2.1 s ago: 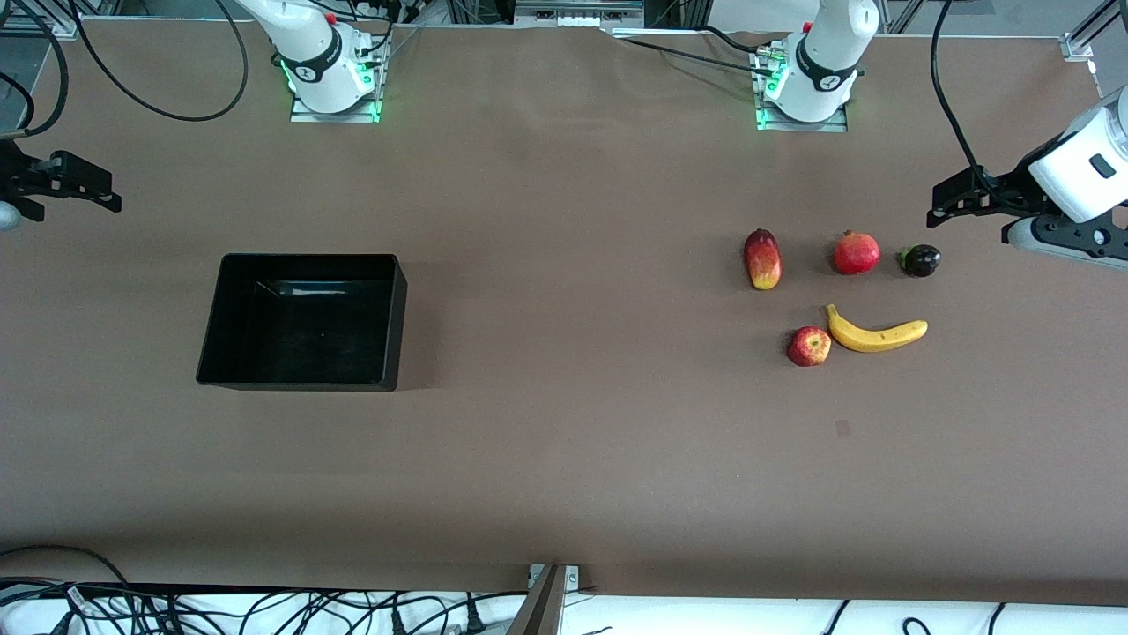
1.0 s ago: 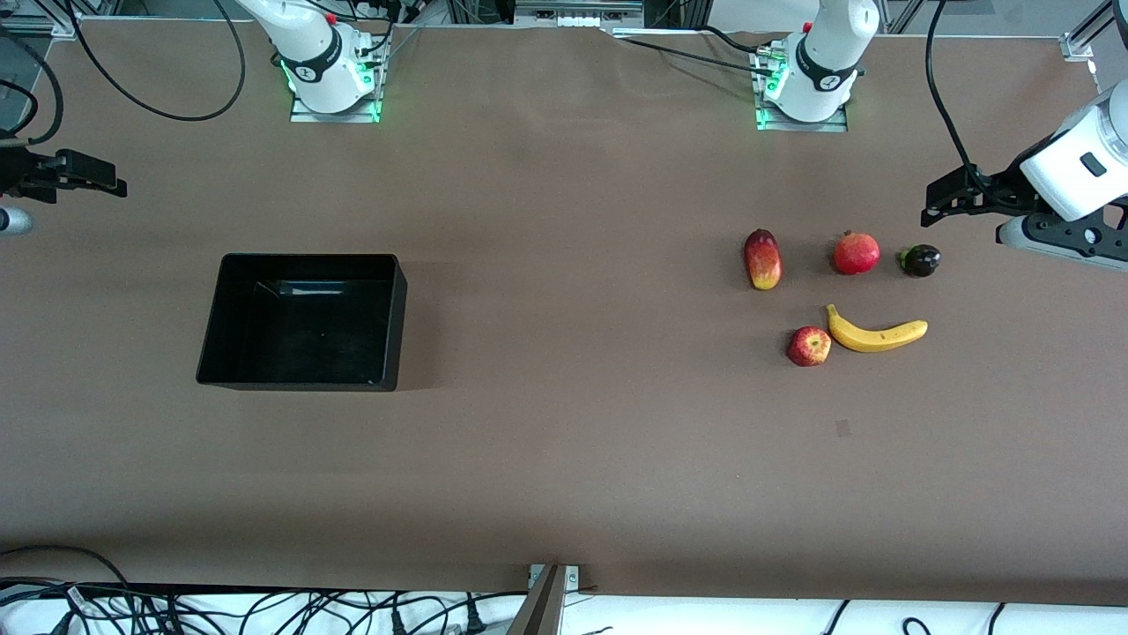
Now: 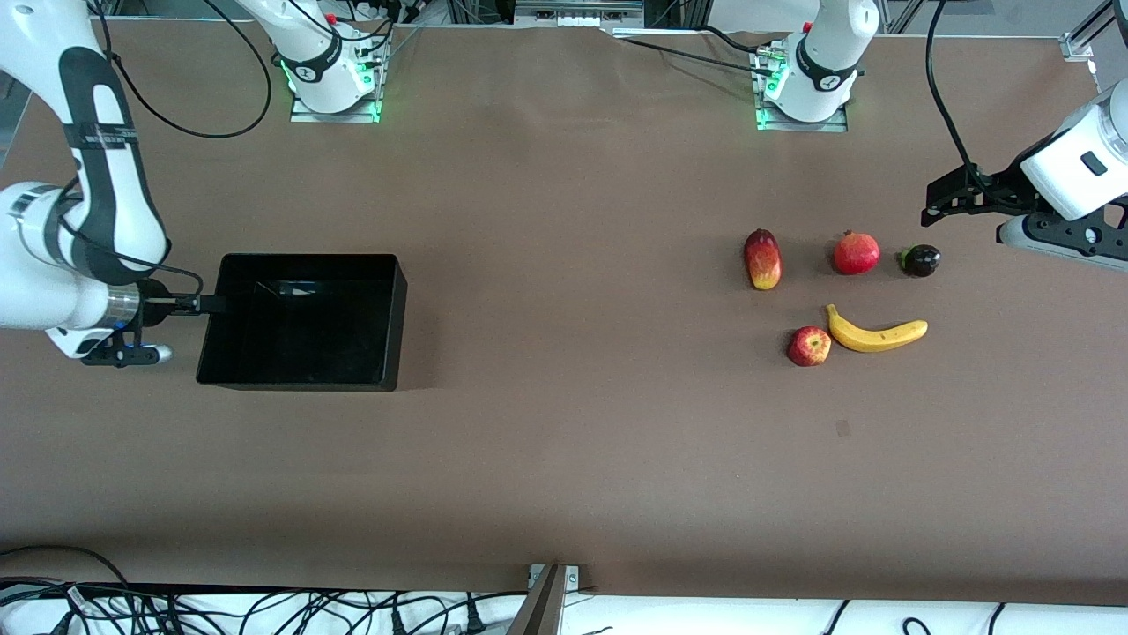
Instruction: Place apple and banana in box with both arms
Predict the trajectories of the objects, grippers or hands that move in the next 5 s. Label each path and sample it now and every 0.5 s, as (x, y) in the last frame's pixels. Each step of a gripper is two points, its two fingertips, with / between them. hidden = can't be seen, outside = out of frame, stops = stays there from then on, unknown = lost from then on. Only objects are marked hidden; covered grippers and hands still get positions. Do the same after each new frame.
black box: (303, 321) (303, 321) (341, 317) (464, 302) (582, 292) (642, 293) (654, 300) stops
robot's left gripper: (924, 221)/(992, 237) (925, 221)/(992, 237) (925, 221)/(992, 237) (925, 221)/(992, 237) (925, 221)/(993, 237) (926, 221)/(993, 237) (926, 221)/(993, 237) (926, 221)/(994, 237) (928, 227)/(995, 242) (889, 286)/(949, 299) (820, 334)/(869, 345)
robot's right gripper: (181, 307)/(227, 306) (217, 301)/(244, 301) (232, 299)/(234, 299) (353, 298)/(355, 298) (496, 274)/(498, 274) (554, 277)/(556, 277) (565, 274)/(569, 274) (535, 270)/(575, 266) (323, 273)/(382, 265) (142, 248)/(207, 250) (133, 259)/(200, 257)

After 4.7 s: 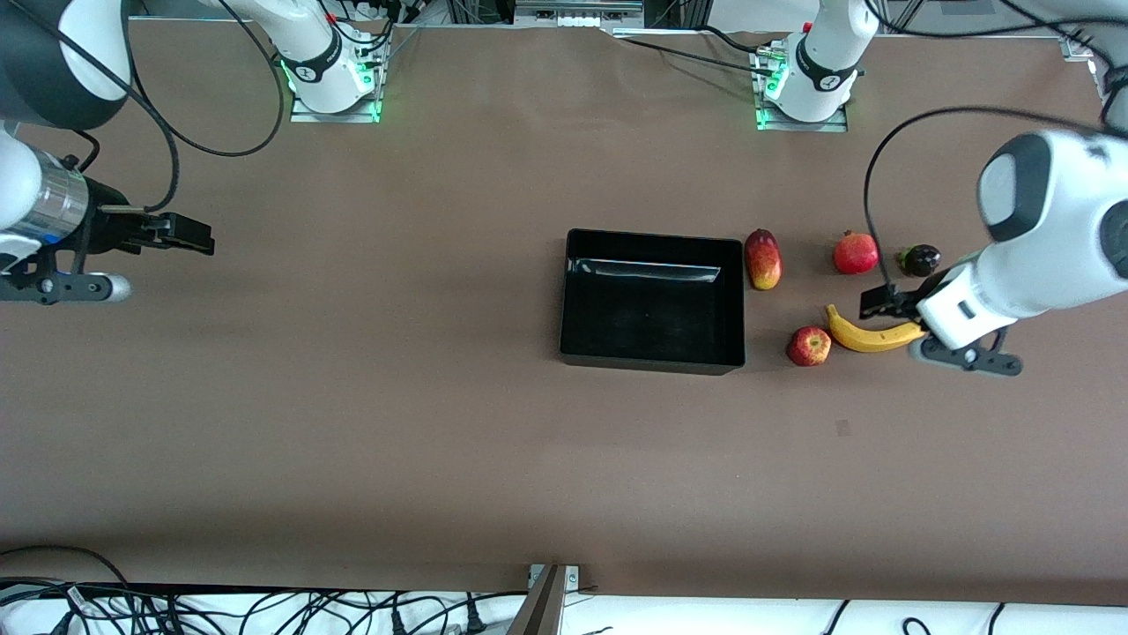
red apple: (809, 346) (809, 346) (809, 346) hidden hidden (727, 305) (640, 279) hidden hidden hidden (612, 289)
robot's left gripper: (863, 312)/(918, 324) (798, 332)/(845, 344) (787, 329)/(831, 342) (780, 337)/(819, 350) (796, 346)/(827, 360) (714, 290)/(748, 306) (619, 272)/(651, 282) (604, 283)/(634, 292) (598, 286)/(627, 294) (591, 284)/(636, 297) (680, 281)/(732, 293)
robot's right gripper: (140, 245)/(207, 246) (115, 247)/(181, 245) (98, 213)/(165, 212) stops

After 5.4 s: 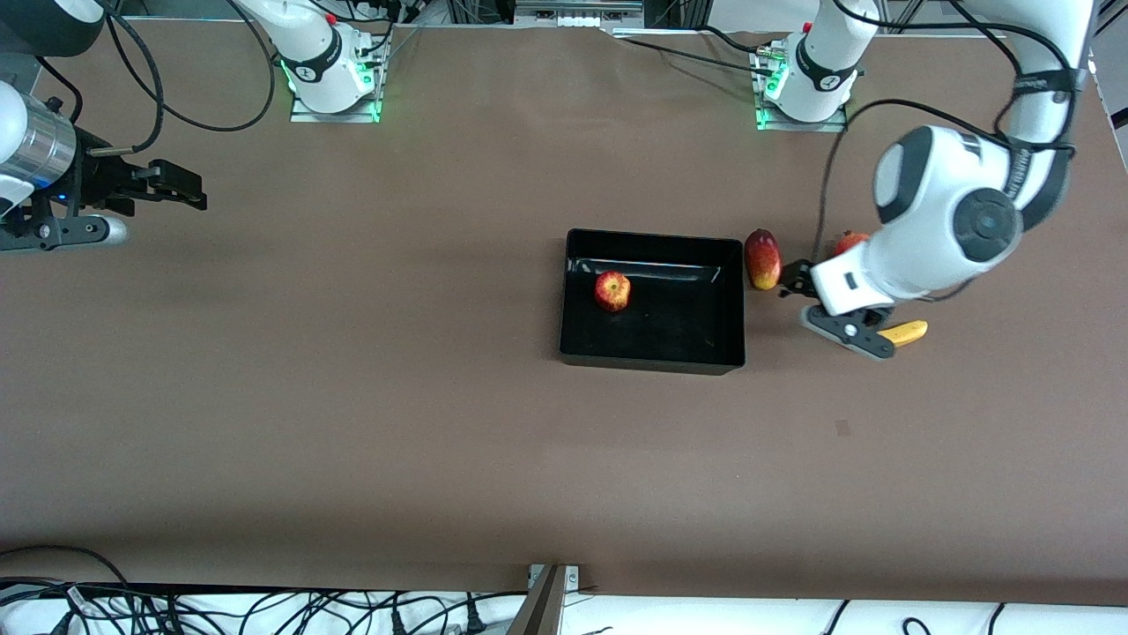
yellow banana: (874, 333) (874, 333) (874, 333) (861, 330) (851, 323) (733, 293) (685, 288) (680, 297) stops
robot's left gripper: (785, 294)/(834, 318) (854, 307)/(889, 343) (851, 311)/(875, 351) (853, 327)/(866, 348) (841, 322)/(850, 338) (716, 276)/(728, 289) (689, 284)/(701, 296) (679, 296)/(691, 307) (677, 298)/(693, 314) (696, 304)/(735, 336) (822, 253)/(877, 282)

